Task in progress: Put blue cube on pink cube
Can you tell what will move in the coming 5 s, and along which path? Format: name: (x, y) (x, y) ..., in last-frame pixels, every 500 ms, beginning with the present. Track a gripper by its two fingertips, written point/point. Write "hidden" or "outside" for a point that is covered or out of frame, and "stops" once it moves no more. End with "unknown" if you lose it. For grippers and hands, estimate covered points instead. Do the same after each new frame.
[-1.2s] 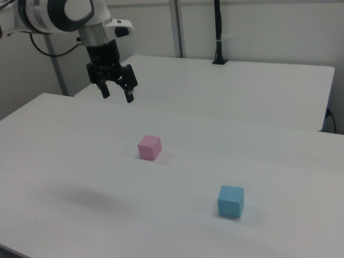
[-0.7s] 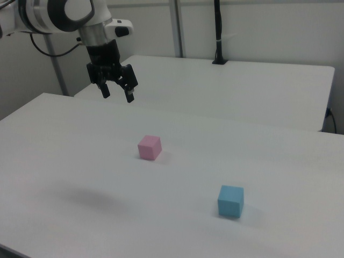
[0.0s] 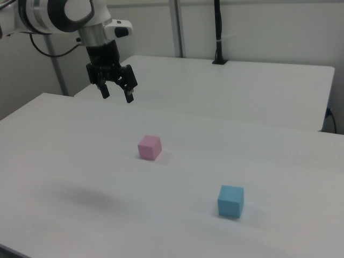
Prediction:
robot gripper: (106, 97)/(130, 102) (107, 97)/(131, 101) (109, 98)/(133, 101) (110, 98)/(134, 101) (111, 98)/(134, 101) (118, 104)/(139, 109) (127, 112)/(147, 120) (184, 146)/(191, 155) (215, 170)/(216, 181) (226, 185)/(225, 201) (231, 192)/(230, 209)

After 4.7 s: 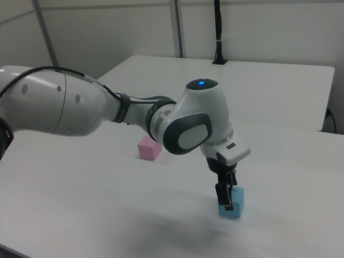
blue cube: (231, 202) (231, 202) (229, 189) (227, 174) (205, 155) (176, 135) (161, 127) (153, 126) (151, 128) (149, 131) (147, 132)
robot gripper: (231, 191)/(230, 209) (232, 194)/(230, 210) (229, 181)/(228, 197) (226, 165)/(226, 181) (200, 147)/(208, 161) (167, 127)/(183, 138) (151, 121)/(169, 129) (143, 121)/(160, 127) (141, 123)/(158, 130) (139, 124)/(156, 132) (137, 122)/(155, 128)

